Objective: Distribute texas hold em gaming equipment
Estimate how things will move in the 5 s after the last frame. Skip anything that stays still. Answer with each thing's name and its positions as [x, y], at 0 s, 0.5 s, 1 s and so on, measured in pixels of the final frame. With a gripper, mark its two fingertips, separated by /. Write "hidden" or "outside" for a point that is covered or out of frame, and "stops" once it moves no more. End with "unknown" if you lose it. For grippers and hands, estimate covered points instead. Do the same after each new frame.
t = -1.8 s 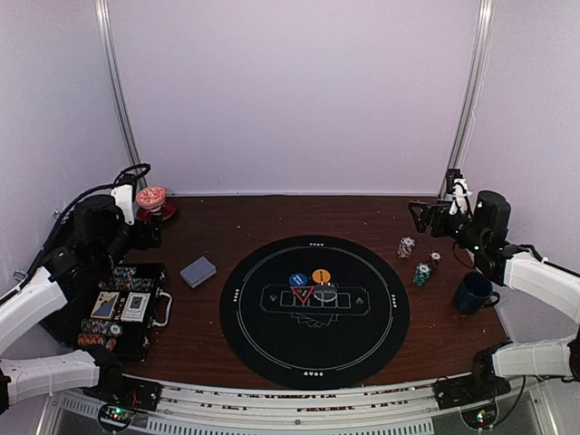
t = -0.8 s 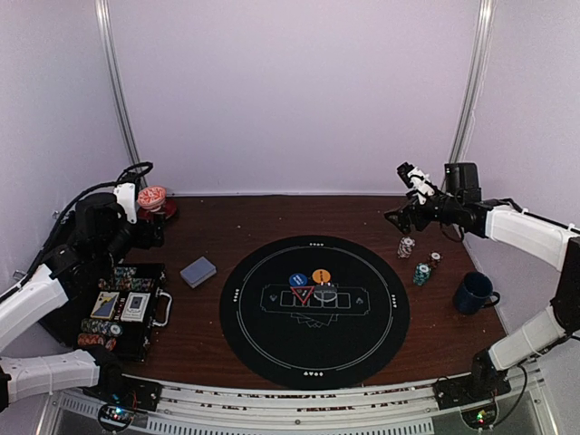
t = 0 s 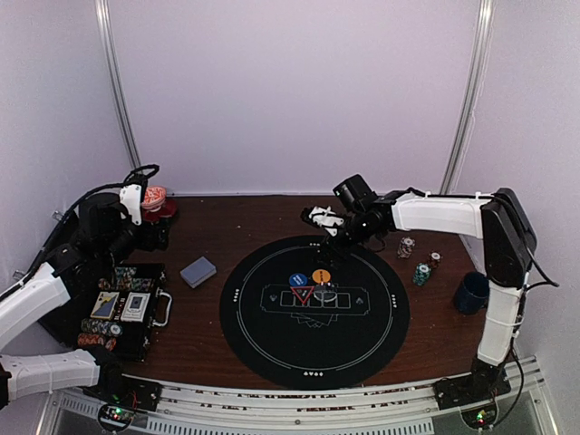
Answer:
clear round dealer button: [325, 292] [325, 292] [325, 292] [325, 292] [325, 294] [327, 268] [320, 245] stops
right gripper: [334, 266]/[317, 258] [333, 281]/[318, 271] [331, 296]/[319, 284] [330, 303]/[319, 290] [328, 304]/[319, 291] [330, 277]/[320, 267] [323, 252]/[312, 243] [319, 250]/[309, 240] [320, 253]/[309, 243] stops

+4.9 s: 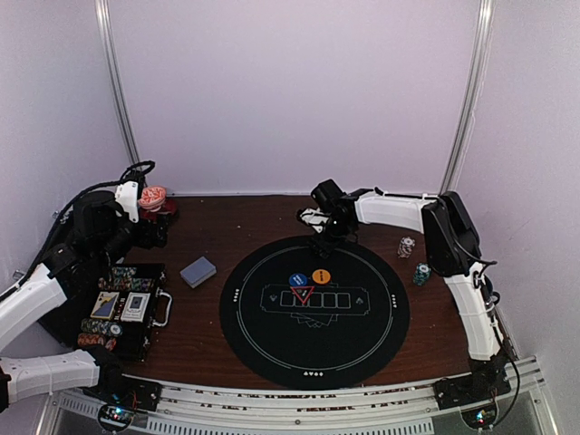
right gripper: [322, 256]/[309, 245] [326, 253]/[314, 242] [325, 253]/[313, 241] [324, 253]/[312, 240] [322, 252]/[310, 240] [317, 250]/[302, 240] [310, 267]/[296, 256] [304, 282]/[289, 271] [302, 286]/[287, 274] stops

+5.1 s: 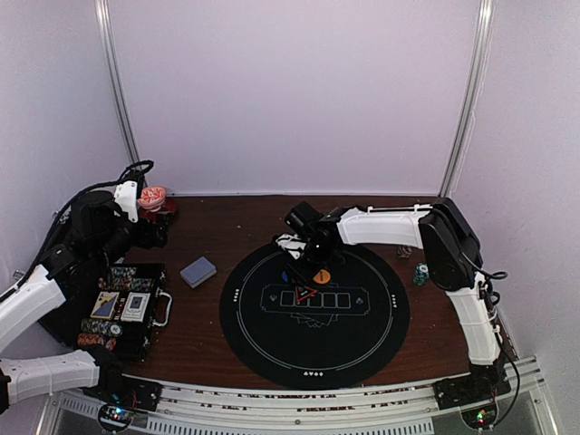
blue small blind button: [290, 276] hidden hidden hidden hidden [290, 276] [295, 273] [325, 260] [369, 275] [398, 296] [399, 298]
right gripper: [300, 289]/[286, 275] [297, 286]/[284, 273] [294, 285]/[281, 273] [292, 284]/[280, 273] [291, 283]/[281, 274] [290, 283]/[282, 275] [296, 279]/[288, 271] [326, 267]/[318, 259] [370, 281]/[362, 272] [399, 302]/[390, 293] [402, 306]/[391, 295]

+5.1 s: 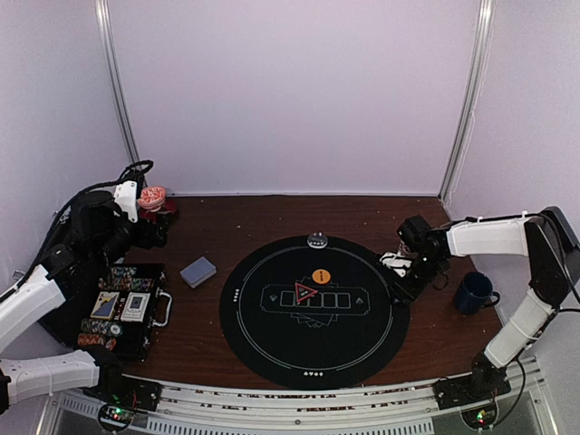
orange big blind button: [321, 276] [321, 276] [321, 276] [321, 276] [321, 276] [320, 277] [318, 275] [310, 265] hidden hidden hidden
right gripper: [402, 306]/[391, 295] [368, 294]/[356, 283] [333, 282]/[321, 272] [325, 283]/[312, 273] [322, 284]/[311, 274] [320, 285]/[311, 276] [318, 283]/[310, 274] [304, 274]/[296, 266] [258, 287]/[251, 279] [239, 294]/[232, 286] [230, 300]/[223, 291]

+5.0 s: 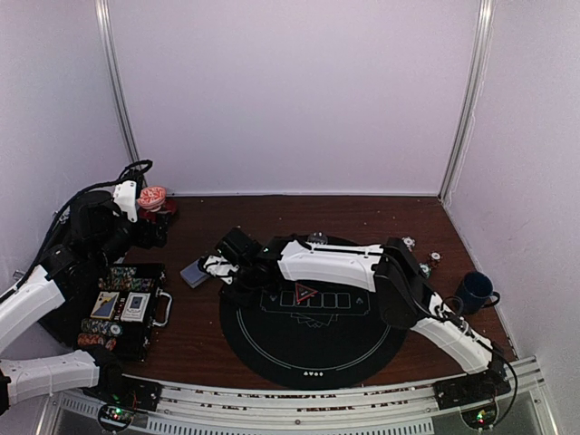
red and black triangular all-in marker: [304, 293] [304, 293] [304, 293] [304, 293] [304, 293] [304, 293] [304, 293] [304, 298] [304, 306] [304, 306] [314, 342]
right gripper: [229, 301]/[222, 292] [233, 309]/[218, 295] [276, 279]/[256, 265] [302, 282]/[285, 270] [309, 293]/[293, 282] [310, 302]/[295, 292] [310, 307]/[295, 297] [311, 313]/[296, 305] [307, 320]/[294, 313] [305, 317]/[293, 310] [319, 352]/[306, 341]

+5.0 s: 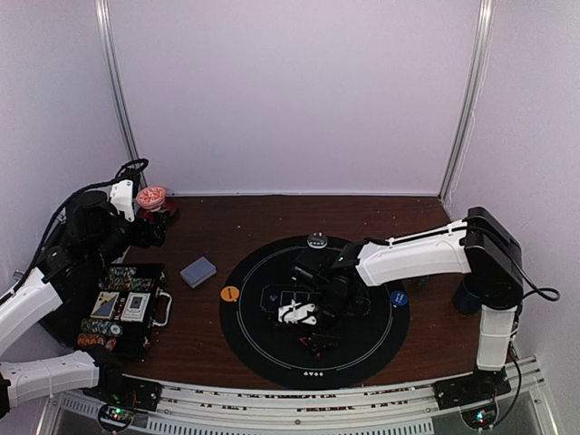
red and black triangular all-in marker: [314, 345] [319, 357] stops
left gripper: [162, 242]/[163, 215] [162, 242]/[163, 215] [162, 242]/[163, 214] [161, 241]/[162, 214] [158, 245]/[160, 219] [155, 250]/[159, 224] stops
right gripper: [320, 354]/[307, 343] [334, 335]/[318, 327] [362, 254]/[346, 236] [405, 236]/[394, 216] [403, 239]/[393, 220] [401, 243]/[392, 225] [401, 247]/[395, 230] stops

